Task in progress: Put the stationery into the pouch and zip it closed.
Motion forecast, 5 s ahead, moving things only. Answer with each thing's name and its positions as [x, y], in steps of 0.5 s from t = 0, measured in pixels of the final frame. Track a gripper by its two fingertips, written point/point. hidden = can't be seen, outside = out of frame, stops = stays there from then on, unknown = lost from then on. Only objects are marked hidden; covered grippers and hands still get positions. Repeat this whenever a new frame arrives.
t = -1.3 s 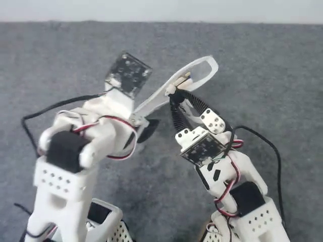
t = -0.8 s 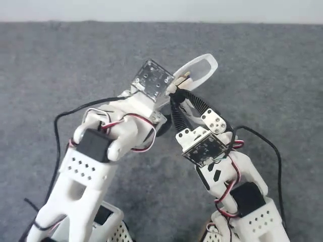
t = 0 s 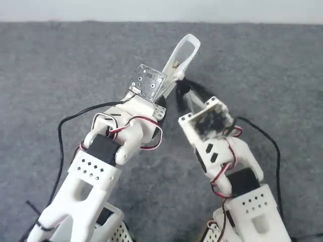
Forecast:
white mesh zipper pouch: [173, 77] [169, 72] [168, 70] [168, 68] [169, 68] [169, 67] [166, 67] [179, 75] [186, 96] [186, 124] [186, 135]
beige pen: [166, 82] hidden hidden hidden hidden hidden hidden hidden hidden [176, 123] [176, 123]
left gripper: [158, 93]/[163, 95] [153, 89]/[157, 91] [153, 88]/[157, 90] [154, 88]/[158, 90] [154, 88]/[158, 90] [153, 88]/[157, 90] [150, 89]/[154, 91] [154, 97]/[166, 106] [150, 101]/[168, 111] [140, 99]/[163, 108] [115, 91]/[137, 96]
right gripper: [178, 81]/[182, 78] [180, 64]/[183, 59] [184, 50]/[186, 45] [188, 41]/[189, 37] [197, 31]/[199, 26] [214, 28]/[217, 24] [235, 31]/[239, 28] [232, 43]/[237, 41] [229, 65]/[234, 63] [229, 92]/[233, 90] [233, 111]/[237, 110]

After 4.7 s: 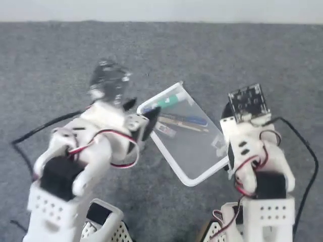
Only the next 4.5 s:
left gripper: [137, 98]/[161, 106] [112, 96]/[135, 100] [102, 108]/[113, 109] [111, 123]/[118, 123] [114, 135]/[118, 135] [111, 140]/[115, 141] stops
right gripper: [229, 102]/[233, 100] [231, 116]/[235, 115] [233, 130]/[236, 128] [240, 138]/[243, 137] [244, 144]/[248, 144] stops

